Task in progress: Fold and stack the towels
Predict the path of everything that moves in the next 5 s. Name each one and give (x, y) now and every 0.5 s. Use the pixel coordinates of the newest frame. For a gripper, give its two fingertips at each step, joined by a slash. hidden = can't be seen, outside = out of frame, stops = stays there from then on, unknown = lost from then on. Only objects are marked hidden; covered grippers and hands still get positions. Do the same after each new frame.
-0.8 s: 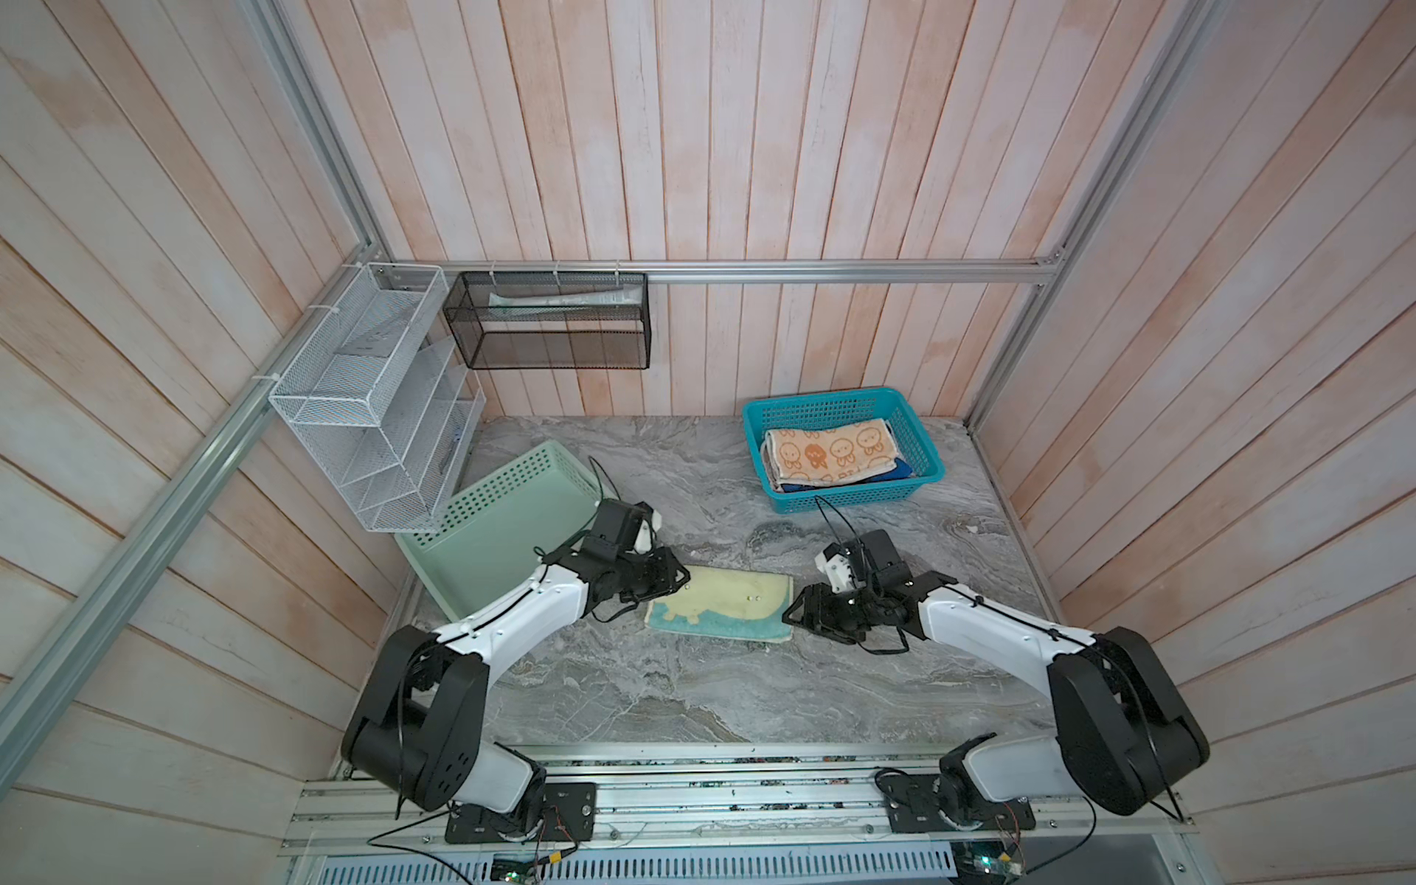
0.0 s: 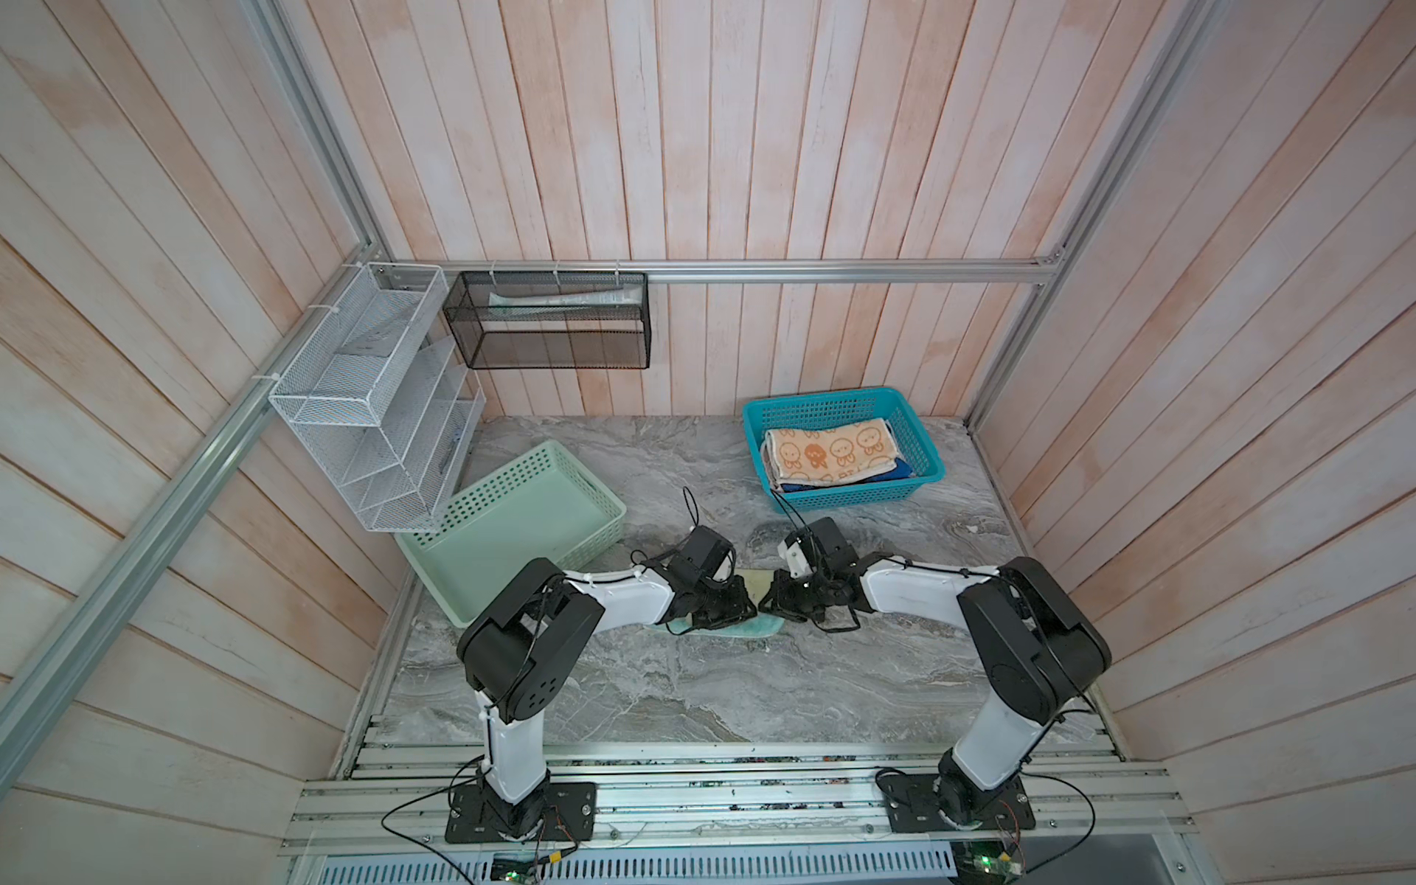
yellow and teal towel: (730, 604) (737, 527) (764, 466) (810, 447) (828, 451) stops
left gripper: (750, 617)/(757, 606) (722, 559)/(729, 548) (700, 518)/(707, 507) (690, 503)/(697, 492) (666, 496)/(670, 478) (618, 503)/(614, 468) (544, 537)/(570, 494) (473, 582)/(551, 541) (474, 578)/(551, 538) (486, 569)/(564, 533) (489, 564)/(566, 529)
right gripper: (759, 608)/(763, 600) (764, 524)/(765, 514) (799, 458)/(796, 447) (863, 433)/(861, 419) (895, 449)/(894, 425) (908, 497)/(912, 458) (913, 550)/(923, 504) (908, 582)/(921, 541) stops

